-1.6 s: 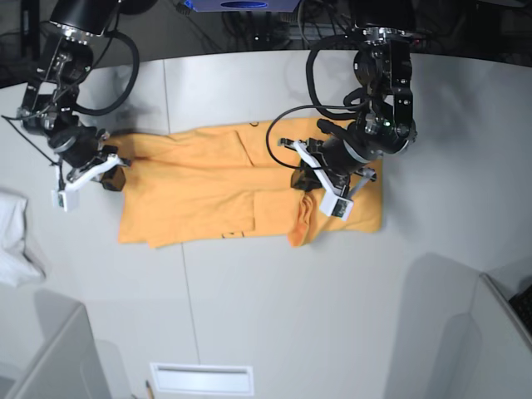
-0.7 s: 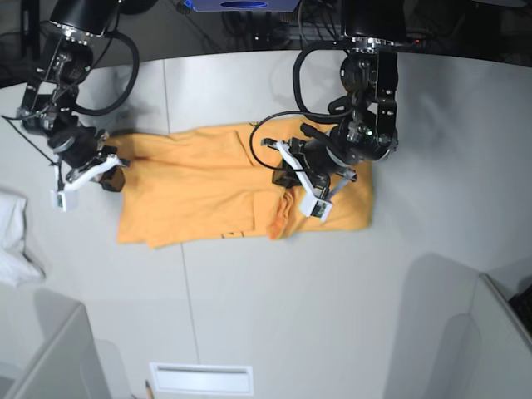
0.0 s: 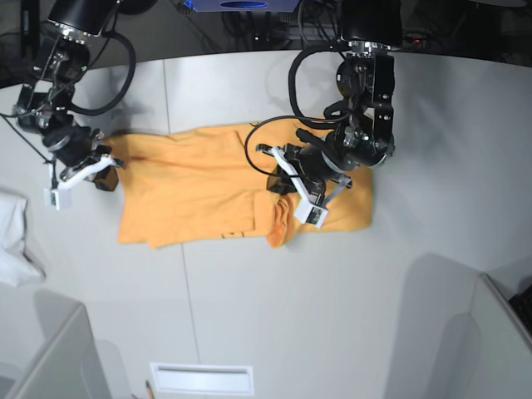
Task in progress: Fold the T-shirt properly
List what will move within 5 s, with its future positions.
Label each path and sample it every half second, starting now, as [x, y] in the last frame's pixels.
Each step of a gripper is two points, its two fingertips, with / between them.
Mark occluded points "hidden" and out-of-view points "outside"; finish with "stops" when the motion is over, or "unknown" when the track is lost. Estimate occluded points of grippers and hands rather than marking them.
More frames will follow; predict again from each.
orange T-shirt: [247, 182] [247, 181] [247, 180] [247, 180] [246, 181] [241, 183] [236, 185] [229, 187] [247, 193] [269, 190] [277, 189]
robot's left gripper: [271, 188]/[268, 187] [252, 193]/[224, 179] [331, 205]/[331, 205] [444, 150]/[444, 150] [421, 150]/[421, 150] [401, 158]/[401, 158] [373, 173]/[373, 173] [344, 191]/[344, 191] [346, 193]/[346, 193] [345, 188]/[345, 188] [344, 184]/[344, 184]
robot's right gripper: [109, 194]/[109, 194] [109, 195]/[109, 195] [121, 219]/[100, 210] [115, 206]/[98, 193] [143, 191]/[126, 182] [154, 199]/[140, 189] [141, 196]/[140, 195] [136, 214]/[133, 214] [170, 235]/[168, 235] [233, 225]/[230, 226] [273, 215]/[270, 216]

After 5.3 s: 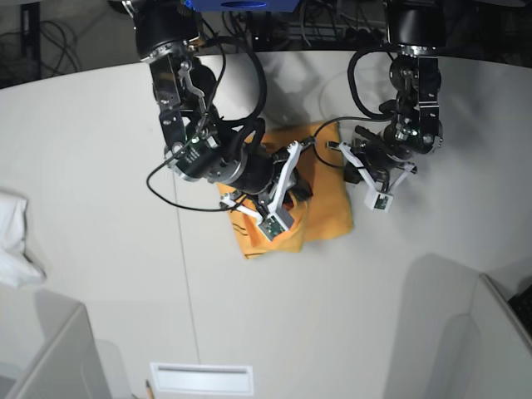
robot's left gripper: [345, 178]/[345, 178] [350, 171]/[350, 171] [399, 155]/[399, 155] [441, 143]/[441, 143] [446, 143]/[446, 143] [446, 139]/[446, 139] [446, 139]/[445, 139] [446, 142]/[446, 142] [446, 142]/[446, 142] [447, 142]/[446, 142] [445, 148]/[445, 148]
robot's right gripper: [308, 201]/[305, 203] [306, 195]/[303, 196] [342, 180]/[316, 193] [390, 153]/[370, 174] [285, 203]/[285, 203] [274, 190]/[274, 190] [319, 217]/[319, 218] [325, 258]/[325, 258] [264, 200]/[264, 200] [309, 153]/[309, 153] [313, 164]/[313, 164]

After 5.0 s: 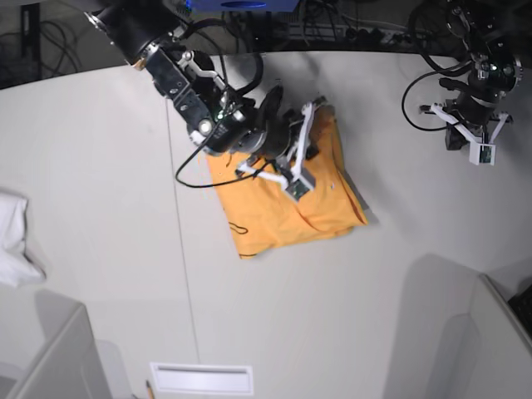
orange T-shirt: [283, 184] [283, 184] [283, 184] [283, 184] [274, 178] [257, 168] [241, 158] [223, 140] [226, 138] [231, 141] [230, 146]
robot's left gripper: [446, 146]/[446, 146] [428, 156]/[428, 156] [411, 166]/[411, 166] [373, 173]/[335, 176] [337, 182]/[308, 191] [315, 183]/[310, 183] [271, 182]/[267, 179] [238, 167]/[236, 161] [237, 171]/[238, 165] [233, 174]/[235, 168] [231, 178]/[232, 173]
robot's right gripper: [317, 156]/[317, 156] [333, 126]/[333, 126] [269, 189]/[269, 189] [255, 189]/[255, 190] [209, 217]/[208, 217] [124, 222]/[124, 222] [92, 188]/[92, 188] [86, 148]/[86, 148] [92, 143]/[92, 143] [92, 145]/[92, 145] [92, 149]/[92, 149]

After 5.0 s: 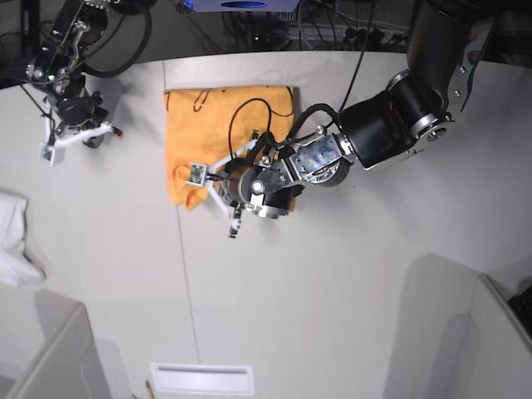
orange T-shirt: [230, 146] [232, 151] [239, 161] [243, 166] stops
robot's left gripper: [231, 178]/[232, 173] [235, 201]/[239, 181] [228, 276]/[218, 232] [330, 231]/[330, 231] [347, 177]/[347, 176] [316, 198]/[316, 198] [296, 213]/[296, 213] [353, 210]/[353, 209] [339, 95]/[339, 95] [348, 13]/[348, 13] outside
robot's right gripper: [92, 149]/[92, 149] [91, 153]/[91, 153] [91, 157]/[91, 157] [107, 158]/[107, 158] [144, 163]/[143, 163] [159, 134]/[159, 134] [181, 131]/[181, 130] [129, 153]/[129, 153] [112, 123]/[112, 123] [132, 14]/[132, 14] outside

